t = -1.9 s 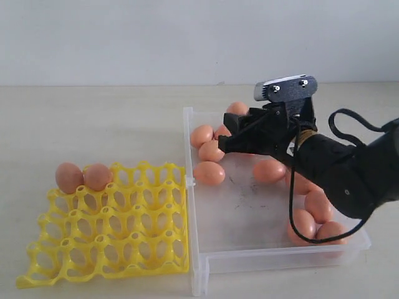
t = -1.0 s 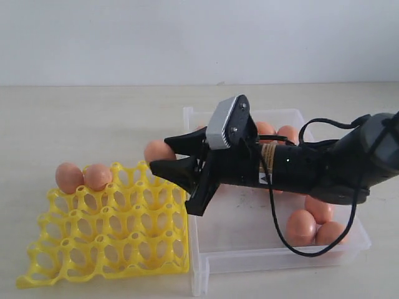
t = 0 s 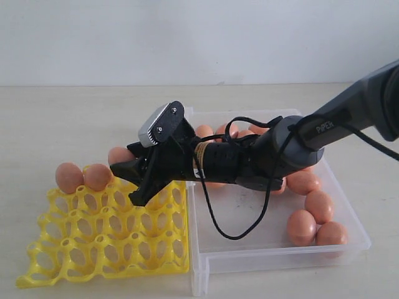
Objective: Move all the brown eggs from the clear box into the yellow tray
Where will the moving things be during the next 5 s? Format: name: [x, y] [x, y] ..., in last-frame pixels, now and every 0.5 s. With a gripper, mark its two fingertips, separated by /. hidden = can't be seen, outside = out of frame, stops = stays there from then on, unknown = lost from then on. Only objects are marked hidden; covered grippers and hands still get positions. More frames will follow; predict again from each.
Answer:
brown egg: [122, 160] [123, 167] [125, 174] [126, 179] stops
brown egg: [274, 179] [274, 179] [274, 179] [274, 179] [274, 179] [274, 179] [273, 180] [268, 180] [265, 178] [262, 178] [260, 181]
robot's right gripper: [116, 169]/[130, 152] [114, 180]/[127, 162] [118, 186]/[135, 162] [101, 144]/[123, 120] [188, 107]/[188, 107] [284, 163]/[284, 163] [257, 184]/[278, 173] [254, 172]/[275, 164] [255, 183]/[275, 176] [236, 157]/[256, 152] [241, 174]/[261, 168]

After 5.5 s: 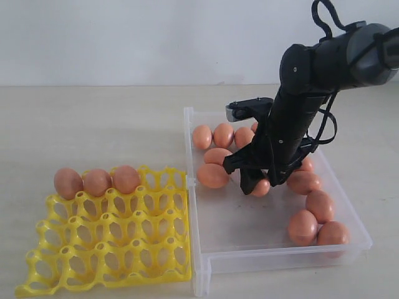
brown egg: [257, 184] [254, 178] [242, 128] [171, 127] [158, 152] [151, 170] [153, 176] [154, 179] stops
robot's right gripper: [244, 190]/[268, 183] [241, 180]/[262, 172] [242, 129]/[265, 124] [151, 144]/[166, 125] [145, 186]/[154, 163] [146, 179]/[155, 158] [145, 182]/[155, 159] [145, 179]/[155, 152] [150, 105]/[168, 85] [179, 138]/[186, 135] [251, 87]/[251, 87]

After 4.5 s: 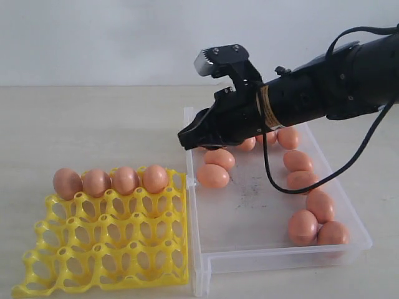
robot's right gripper: [179, 138]/[186, 135] [251, 87]/[251, 87] [278, 190]/[278, 190] [202, 158]/[202, 158] [197, 44]/[197, 44] [137, 31]/[137, 31] [168, 143]/[168, 143] [225, 40]/[225, 40] [197, 99]/[197, 99] [222, 153]/[233, 141] [202, 161]/[212, 134]

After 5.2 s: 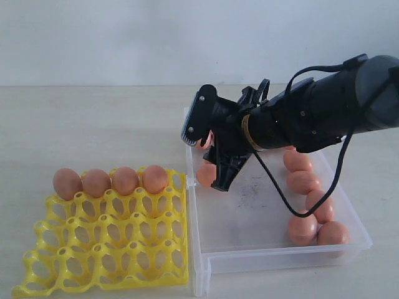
brown egg: [125, 181] [125, 181] [125, 181] [125, 181] [125, 181] [125, 181] [125, 181] [125, 181] [119, 178] [114, 176] [114, 176]
brown egg: [155, 179] [155, 179] [155, 179] [155, 179] [155, 179] [155, 179] [155, 179] [155, 179] [149, 176] [143, 174] [143, 174]
brown egg: [213, 176] [213, 176] [213, 176] [213, 176] [213, 176] [213, 176] [213, 176] [213, 176] hidden hidden [196, 105]
yellow egg tray: [110, 232] [110, 232] [110, 232] [110, 232] [110, 232] [110, 232] [110, 232] [110, 232] [104, 228] [99, 226] [99, 226]
clear plastic box: [272, 194] [272, 194] [272, 194] [272, 194] [272, 194] [272, 194] [272, 194] [272, 194] [262, 192] [256, 189] [256, 189]
robot's right gripper: [207, 156]/[216, 131] [242, 94]/[243, 92] [212, 90]/[212, 90] [224, 187]/[224, 187] [201, 157]/[201, 154] [210, 182]/[217, 156] [207, 189]/[215, 164] [208, 195]/[215, 175] [189, 168]/[205, 153] [189, 146]/[208, 132] [200, 107]/[224, 98]

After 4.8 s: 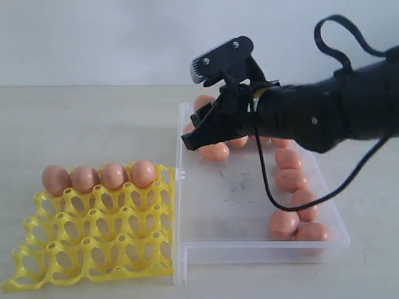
brown egg: [205, 107] [174, 106] [73, 158] [28, 165] [16, 166] [28, 188] [39, 198] [43, 198] [49, 194] [54, 189] [60, 183]
yellow egg tray: [99, 226] [99, 226] [99, 226] [99, 226] [99, 227] [99, 229] [100, 226] [102, 222] [106, 216] [110, 210] [115, 203]
clear plastic box: [256, 189] [256, 189] [256, 189] [256, 189] [256, 189] [256, 189] [257, 189] [258, 189] [261, 189] [266, 188] [272, 188]
robot's right gripper: [196, 121]/[217, 108] [149, 121]/[171, 110] [27, 172]/[41, 146] [21, 211]/[30, 185] [9, 194]/[34, 181] [23, 212]/[47, 195] [28, 211]/[53, 197] [30, 215]/[58, 201] [34, 214]/[65, 197] [38, 210]/[76, 189] [46, 203]/[84, 183]

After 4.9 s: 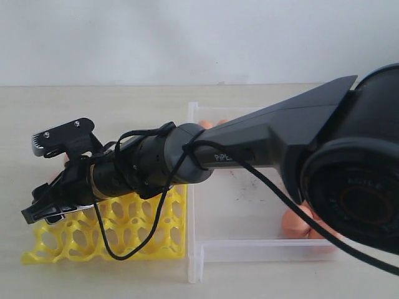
brown egg: [57, 186] [69, 178] hidden hidden hidden hidden hidden [79, 171] hidden hidden hidden
yellow egg tray: [113, 206] [121, 197] [121, 196] [121, 196] [120, 195] [120, 195] [120, 195] [117, 198] [116, 202] stops
clear plastic box: [270, 188] [278, 186] stops
robot's right gripper: [42, 207]/[80, 186] [51, 200]/[89, 179] [53, 178]/[92, 159] [48, 167]/[50, 166] [60, 170]/[60, 170] [54, 192]/[54, 192] [56, 178]/[56, 178] [71, 193]/[71, 193] [55, 116]/[55, 116] [198, 57]/[198, 57] [263, 83]/[263, 83]

